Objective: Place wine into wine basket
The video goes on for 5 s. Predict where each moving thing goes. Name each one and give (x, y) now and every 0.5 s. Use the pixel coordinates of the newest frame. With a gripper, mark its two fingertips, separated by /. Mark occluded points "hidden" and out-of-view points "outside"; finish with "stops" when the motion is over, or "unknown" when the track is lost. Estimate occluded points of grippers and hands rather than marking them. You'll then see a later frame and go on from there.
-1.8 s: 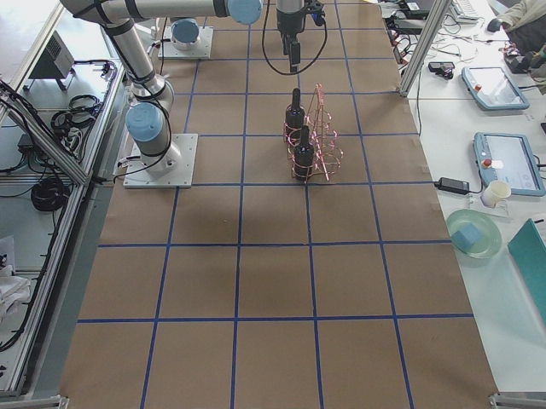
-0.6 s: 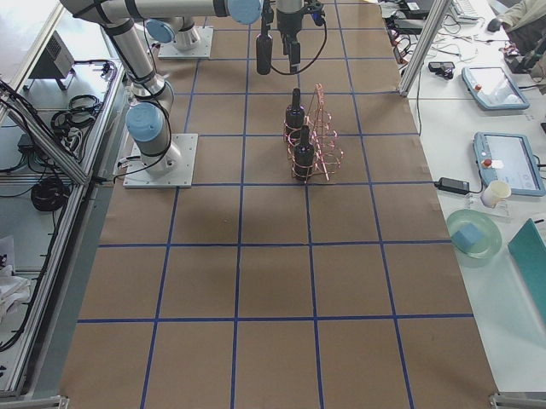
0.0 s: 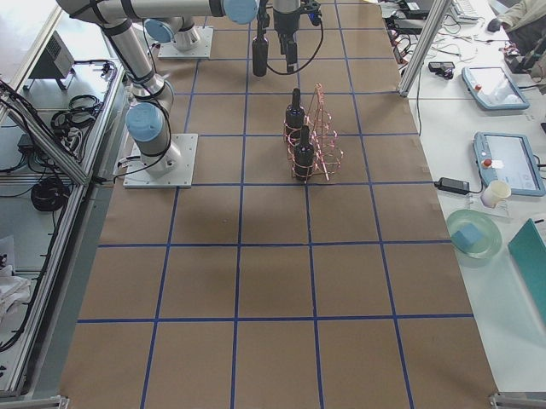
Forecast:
right gripper: (290, 72)/(290, 65) (290, 71)/(290, 64) (289, 71)/(289, 64) (289, 71)/(289, 64) (289, 71)/(289, 64) (289, 71)/(289, 64) (285, 65)/(285, 59) (281, 58)/(281, 52) (277, 50)/(277, 44) (272, 43)/(272, 37) (269, 38)/(269, 33)

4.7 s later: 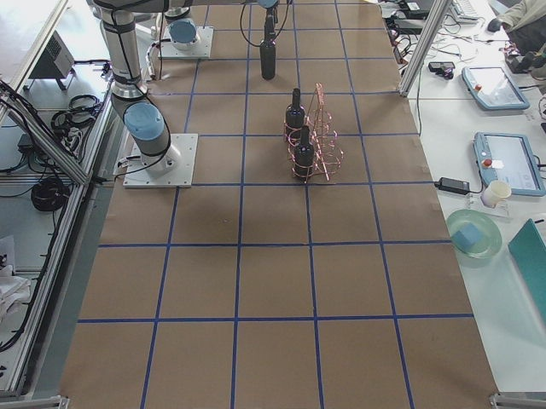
dark wine bottle: (268, 55) (268, 55) (268, 54) (268, 52) (269, 50) (267, 56) (267, 75) (278, 95) (298, 102) (303, 107) (307, 112)
right gripper: (270, 39)/(270, 34) (268, 37)/(268, 32) (266, 34)/(266, 29) (266, 32)/(266, 27) (266, 29)/(266, 26) (266, 34)/(266, 30) (269, 50)/(269, 47) (280, 69)/(280, 66) (298, 75)/(298, 72) (304, 82)/(304, 78) (310, 88)/(310, 84)

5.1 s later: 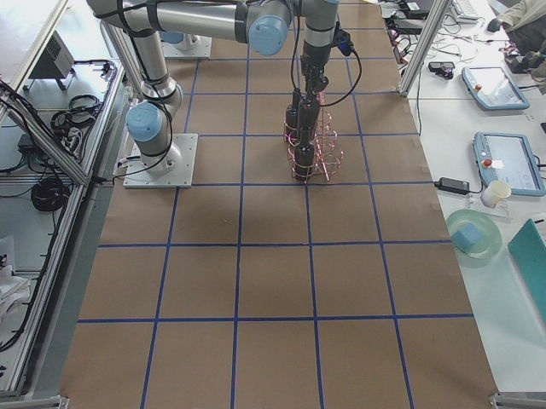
dark wine bottle: (309, 113) (308, 114) (307, 115) (306, 118) (304, 126) (301, 135) stops
right gripper: (311, 89)/(311, 86) (310, 89)/(310, 86) (309, 91)/(309, 87) (308, 94)/(308, 91) (307, 103)/(307, 100) (306, 115)/(306, 112) (305, 96)/(305, 91) (304, 77)/(304, 71) (301, 65)/(301, 58) (297, 60)/(297, 53) (293, 56)/(293, 49)

